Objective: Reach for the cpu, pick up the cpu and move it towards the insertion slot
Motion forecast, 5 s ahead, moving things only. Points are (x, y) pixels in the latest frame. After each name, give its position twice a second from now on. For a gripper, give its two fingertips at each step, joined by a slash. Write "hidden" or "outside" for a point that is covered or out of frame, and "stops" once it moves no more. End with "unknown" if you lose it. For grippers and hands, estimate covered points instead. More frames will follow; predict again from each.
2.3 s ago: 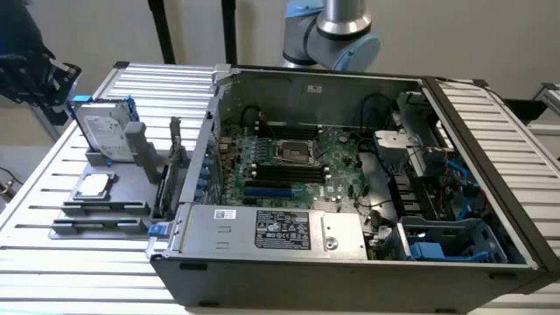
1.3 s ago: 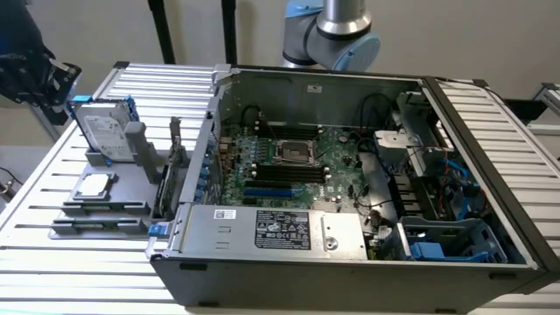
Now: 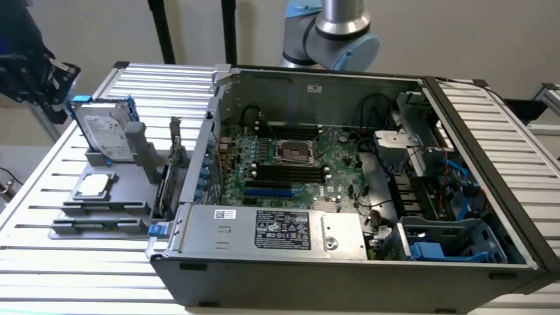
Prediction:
black two-finger gripper: (57, 123)/(66, 115) (52, 122)/(66, 117) (48, 121)/(66, 119) (43, 121)/(66, 121) (41, 123)/(70, 123) (39, 125)/(73, 126) (38, 128)/(76, 129) (40, 135)/(78, 135) (44, 141)/(82, 141) (48, 145)/(86, 145) (52, 149)/(90, 150)

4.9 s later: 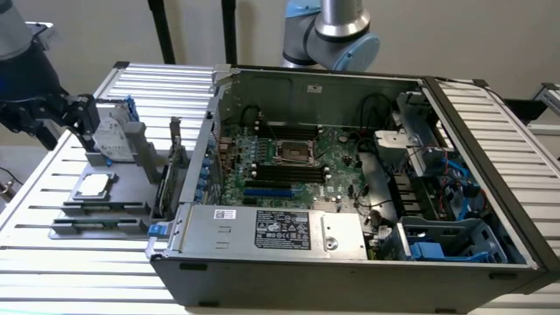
black two-finger gripper: (52, 148)/(89, 149) (55, 152)/(92, 153) (57, 156)/(94, 156) (60, 159)/(96, 159) (62, 163)/(97, 163) (64, 166)/(98, 167) (66, 169)/(100, 170) (68, 172)/(101, 173) (69, 175)/(104, 176) (70, 178)/(106, 179) (72, 181)/(108, 182)

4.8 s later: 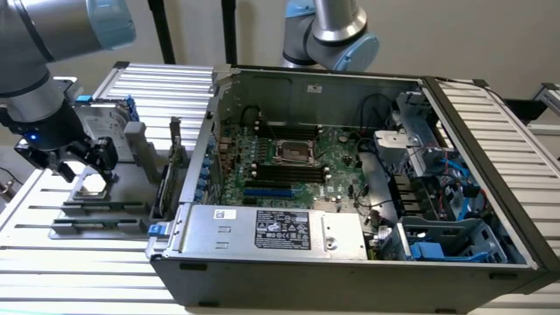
black two-finger gripper: (71, 180)/(108, 181) (73, 183)/(109, 184) (73, 183)/(109, 184) (74, 183)/(109, 184) (74, 183)/(109, 184) (75, 184)/(109, 185) (75, 185)/(109, 185) (76, 185)/(109, 186) (77, 186)/(109, 187) stops

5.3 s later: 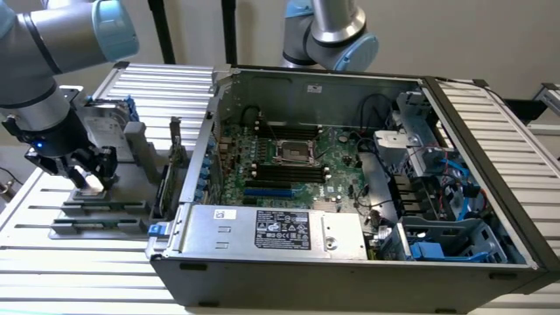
square silver CPU: (94, 185) (94, 185) (92, 183) (87, 176) (81, 168) (76, 160) (71, 152) (70, 143) (77, 133) (84, 122) (91, 112)
black two-finger gripper: (82, 187)/(107, 187) (82, 187)/(107, 187) (81, 185)/(106, 185) (76, 178)/(101, 178) (70, 171)/(96, 171) (63, 163)/(92, 163) (57, 154)/(88, 154) (56, 145)/(88, 146) (62, 134)/(96, 135) (68, 124)/(103, 125) (75, 113)/(111, 115)

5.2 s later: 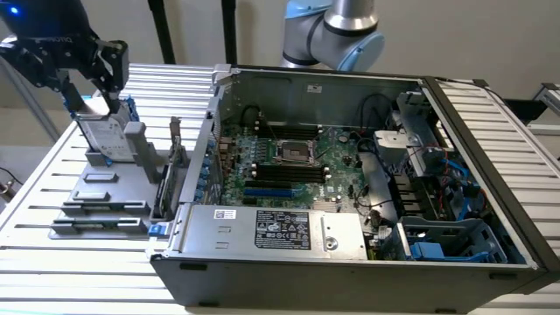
square silver CPU: (94, 108) (107, 101) (123, 98) (139, 96) (155, 95) (172, 95) (188, 95) (205, 95) (222, 95) (239, 96) (254, 96)
black two-finger gripper: (77, 108)/(114, 111) (91, 102)/(128, 105) (105, 98)/(143, 101) (121, 97)/(158, 100) (137, 96)/(174, 99) (153, 96)/(191, 99) (170, 97)/(208, 99) (187, 97)/(225, 100) (203, 98)/(241, 100) (220, 98)/(257, 101) (236, 99)/(273, 101)

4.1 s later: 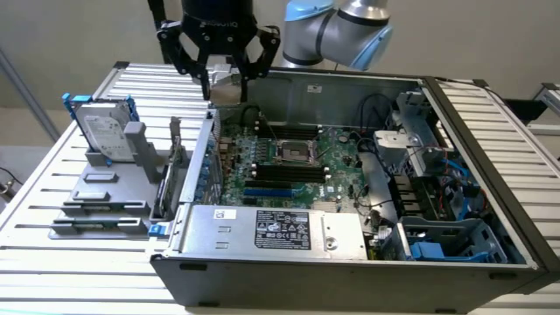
square silver CPU: (226, 95) (242, 96) (257, 96) (268, 94) (279, 92) (291, 90) (302, 88) (303, 85) (304, 82) stops
black two-finger gripper: (207, 98)/(244, 101) (223, 99)/(261, 101) (238, 98)/(275, 101) (250, 97)/(286, 99) (262, 95)/(297, 97) (274, 93)/(308, 95) (285, 92)/(318, 94) (287, 88)/(319, 90) (288, 85)/(319, 87) (290, 82)/(319, 84) (290, 81)/(319, 82)

